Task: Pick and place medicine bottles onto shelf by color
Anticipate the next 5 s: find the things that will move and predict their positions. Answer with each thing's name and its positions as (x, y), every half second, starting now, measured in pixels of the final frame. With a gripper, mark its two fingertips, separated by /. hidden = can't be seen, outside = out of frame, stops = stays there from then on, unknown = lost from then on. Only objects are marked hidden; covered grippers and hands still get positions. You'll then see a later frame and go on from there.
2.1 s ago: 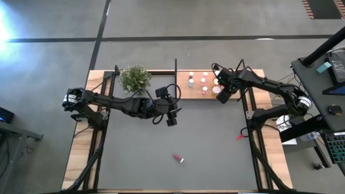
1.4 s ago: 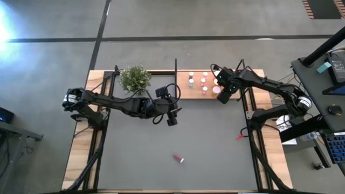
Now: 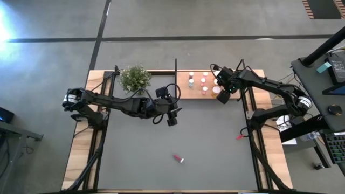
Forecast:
magenta bottle with white cap: (178, 158) (178, 158) (178, 158) (178, 158) (178, 158) (178, 158) (179, 158) (182, 147) (184, 134) (187, 121) (187, 120)
robot's left gripper: (179, 98)/(182, 106) (179, 99)/(182, 107) (180, 117)/(180, 125) (175, 142)/(173, 150) (180, 156)/(177, 164) (178, 153)/(176, 160) (177, 155)/(176, 158) (183, 140)/(183, 144) (184, 124)/(185, 128) (184, 119)/(185, 122) (184, 118)/(185, 122)
robot's right gripper: (224, 94)/(228, 89) (221, 83)/(226, 78) (209, 98)/(213, 92) (204, 128)/(207, 121) (202, 147)/(203, 139) (201, 148)/(202, 140) (201, 148)/(202, 139) (201, 147)/(202, 138) (194, 131)/(196, 122) (189, 124)/(191, 115) (189, 123)/(190, 115)

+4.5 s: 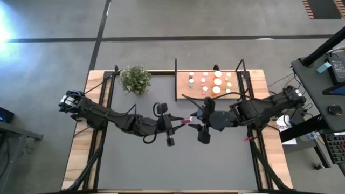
robot's left gripper: (184, 119)/(185, 122) (184, 118)/(185, 122) (184, 118)/(185, 122) (183, 111)/(186, 120) (172, 98)/(176, 107) (159, 88)/(164, 97) stops
robot's right gripper: (189, 124)/(191, 115) (189, 123)/(190, 115) (189, 121)/(190, 116) (191, 114)/(193, 109) (195, 94)/(197, 91) (194, 94)/(197, 91) (194, 92)/(197, 89) (193, 92)/(195, 88) stops

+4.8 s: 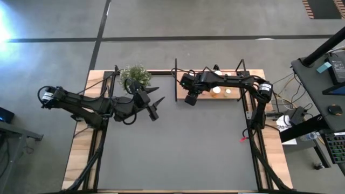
robot's left gripper: (159, 87)/(164, 95) (159, 87)/(164, 95) (159, 87)/(164, 95) (159, 87)/(164, 95) (137, 79)/(142, 87) (137, 93)/(138, 102) (137, 98)/(138, 106) (128, 97)/(129, 105) (128, 99)/(128, 106) (132, 101)/(132, 109) (135, 104)/(136, 111)
robot's right gripper: (192, 92)/(194, 89) (192, 92)/(194, 88) (192, 92)/(194, 88) (189, 87)/(191, 83) (191, 81)/(193, 76) (198, 93)/(200, 88) (204, 104)/(205, 100) (209, 106)/(210, 102) (212, 108)/(212, 105) stops

